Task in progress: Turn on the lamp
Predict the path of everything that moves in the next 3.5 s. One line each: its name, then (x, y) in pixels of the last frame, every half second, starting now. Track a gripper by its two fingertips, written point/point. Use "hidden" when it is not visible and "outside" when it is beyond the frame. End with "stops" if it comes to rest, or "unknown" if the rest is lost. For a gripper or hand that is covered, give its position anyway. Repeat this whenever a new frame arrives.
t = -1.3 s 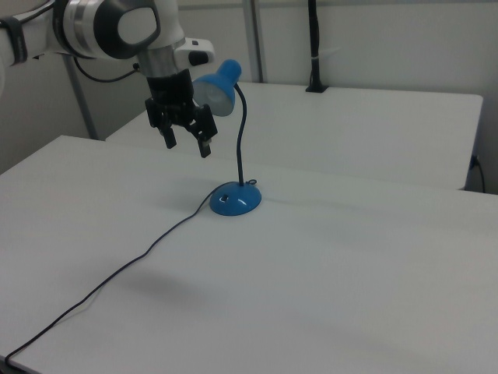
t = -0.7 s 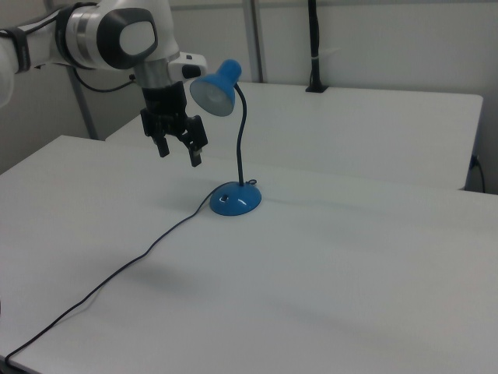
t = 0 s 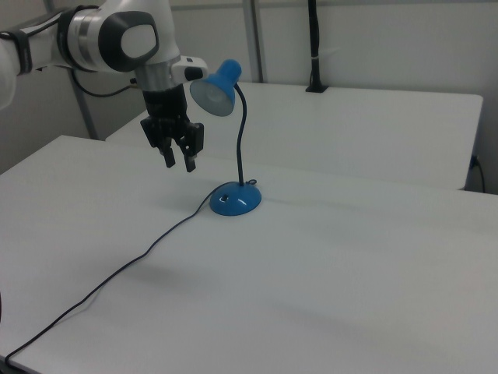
robot gripper: (170, 166)/(191, 171) (189, 177)/(203, 180) (207, 188)/(216, 190) (222, 197)/(226, 198) (222, 197)/(226, 198) (222, 197)/(226, 198) (208, 188)/(214, 189) (186, 173)/(195, 176)

